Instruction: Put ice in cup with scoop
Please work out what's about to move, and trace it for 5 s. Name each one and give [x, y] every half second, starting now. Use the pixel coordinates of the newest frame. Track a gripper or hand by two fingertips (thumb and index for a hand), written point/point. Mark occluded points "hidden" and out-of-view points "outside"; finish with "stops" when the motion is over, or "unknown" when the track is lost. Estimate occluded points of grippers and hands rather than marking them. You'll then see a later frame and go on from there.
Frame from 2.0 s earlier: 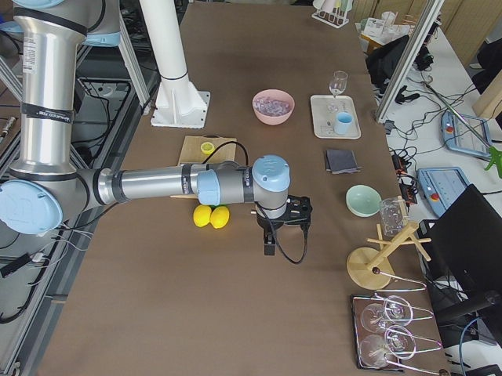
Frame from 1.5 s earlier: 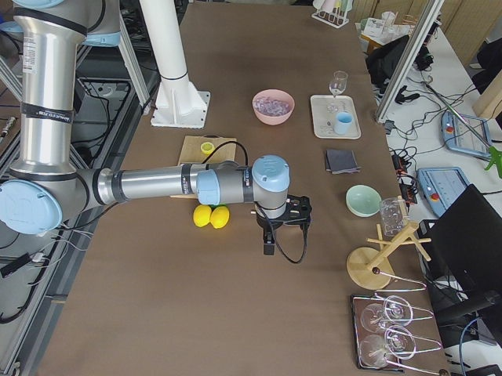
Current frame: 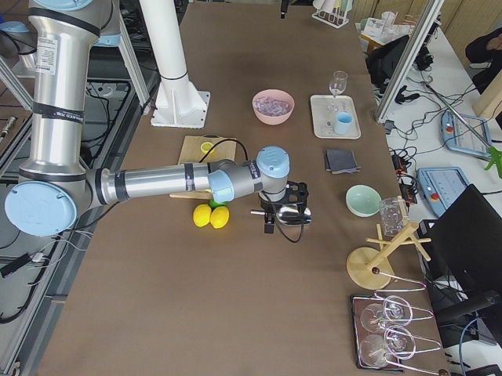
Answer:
metal ice scoop: [287, 214] [287, 214] [287, 214] [287, 214] [287, 212] [286, 209] [286, 206] [287, 191] [291, 181] [294, 173] [297, 164]
human hand: [490, 43]/[487, 48] [490, 44]/[487, 48] [489, 44]/[486, 50] [488, 45]/[485, 50] [483, 40]/[478, 42] [473, 31]/[467, 29] [464, 23]/[455, 16] [462, 21]/[453, 13] [465, 24]/[458, 17] [468, 27]/[464, 22] [472, 31]/[471, 29]
robot's left gripper: [285, 14]/[283, 19] [288, 26]/[282, 31] [284, 35]/[277, 38] [284, 36]/[277, 39] [287, 31]/[281, 35] [291, 20]/[287, 25] [291, 20]/[288, 25] [291, 22]/[287, 27] [291, 23]/[286, 28] [291, 24]/[287, 28] [289, 30]/[283, 34]
robot's right gripper: [271, 206]/[269, 230] [265, 202]/[262, 224] [263, 200]/[261, 221] [266, 203]/[265, 223] [266, 204]/[265, 223] [263, 211]/[263, 220] [261, 205]/[261, 209] [261, 190]/[261, 194] [267, 180]/[267, 185] [270, 174]/[271, 179] [272, 171]/[274, 176]

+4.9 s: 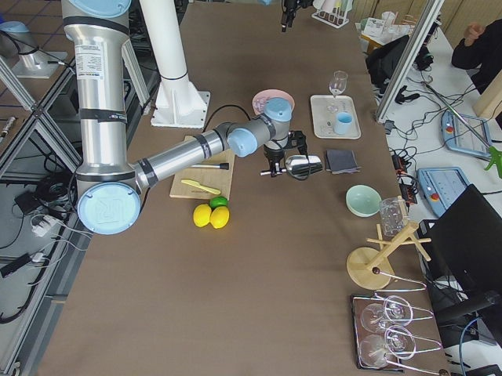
metal ice scoop: [297, 166] [294, 154] [290, 143] [281, 137] [271, 131] [264, 123] [264, 111] [265, 98] [265, 95] [266, 100] [269, 103]
human hand: [471, 30]/[469, 27] [482, 39]/[480, 40] [491, 47]/[488, 52] [489, 47]/[487, 51] stops
robot's left gripper: [290, 29]/[284, 33] [288, 40]/[280, 43] [287, 47]/[277, 49] [291, 52]/[278, 54] [297, 64]/[282, 66] [293, 73]/[277, 75] [291, 85]/[275, 86] [286, 95]/[270, 96] [284, 98]/[268, 99] [283, 101]/[266, 102] [282, 102]/[266, 103]
robot's right gripper: [272, 172]/[273, 176] [272, 167]/[274, 171] [268, 155]/[271, 159] [264, 154]/[269, 156] [256, 141]/[261, 143] [252, 136]/[257, 138] [249, 123]/[254, 124] [255, 107]/[260, 107] [263, 99]/[268, 99] [263, 107]/[268, 107] [267, 111]/[272, 111]

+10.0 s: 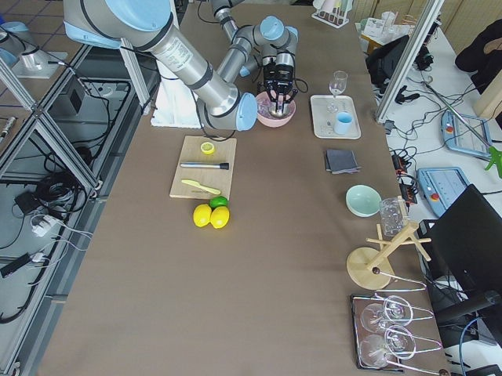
metal ice scoop: [278, 109] [277, 109] [275, 109] [275, 108] [275, 107] [276, 106] [277, 105] [278, 100] [279, 92] [287, 94] [302, 107]
robot's right gripper: [276, 113]/[281, 113] [275, 114]/[279, 114] [271, 119]/[276, 120] [269, 124]/[274, 124] [271, 120]/[275, 121] [271, 119]/[276, 120] [271, 121]/[275, 122] [264, 116]/[269, 116] [264, 111]/[268, 112] [271, 105]/[275, 106] [278, 117]/[281, 119]

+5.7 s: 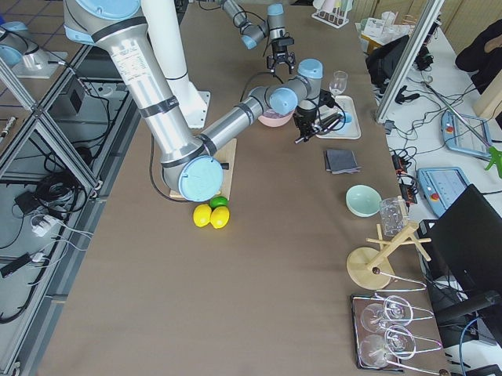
metal ice scoop: [324, 126] [328, 120] [331, 113] [335, 107] [331, 106] [326, 104] [324, 104] [325, 105] [326, 111] [321, 131] [308, 163]
robot's left gripper: [291, 76]/[275, 78] [298, 60]/[284, 64] [304, 39]/[294, 45] [299, 13]/[295, 19] [287, 1]/[286, 6] outside/[282, 4] stops
robot's right gripper: [302, 137]/[305, 140] [309, 146]/[311, 150] [316, 123]/[317, 127] [310, 106]/[311, 109] [300, 101]/[301, 104] [298, 99]/[300, 102] [301, 98]/[303, 101] [302, 99]/[304, 102] [308, 104]/[310, 107] [292, 128]/[293, 132] [280, 167]/[281, 171]

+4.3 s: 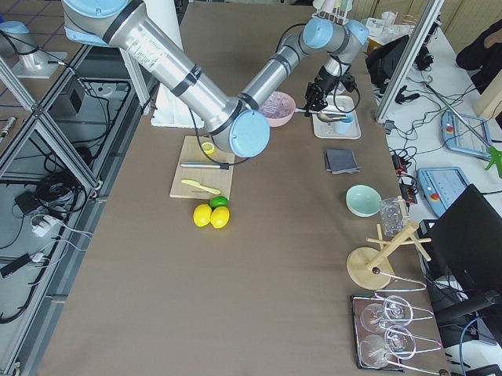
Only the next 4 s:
metal ice scoop: [327, 115] [314, 147] [304, 180] [296, 214] [293, 229] stops
robot's right gripper: [303, 113]/[305, 116] [284, 145]/[286, 149] [272, 190]/[273, 195] [266, 220]/[266, 225] [266, 225]/[266, 230] [269, 221]/[268, 229] [273, 207]/[274, 228] [287, 211]/[291, 234] [270, 249]/[272, 277]

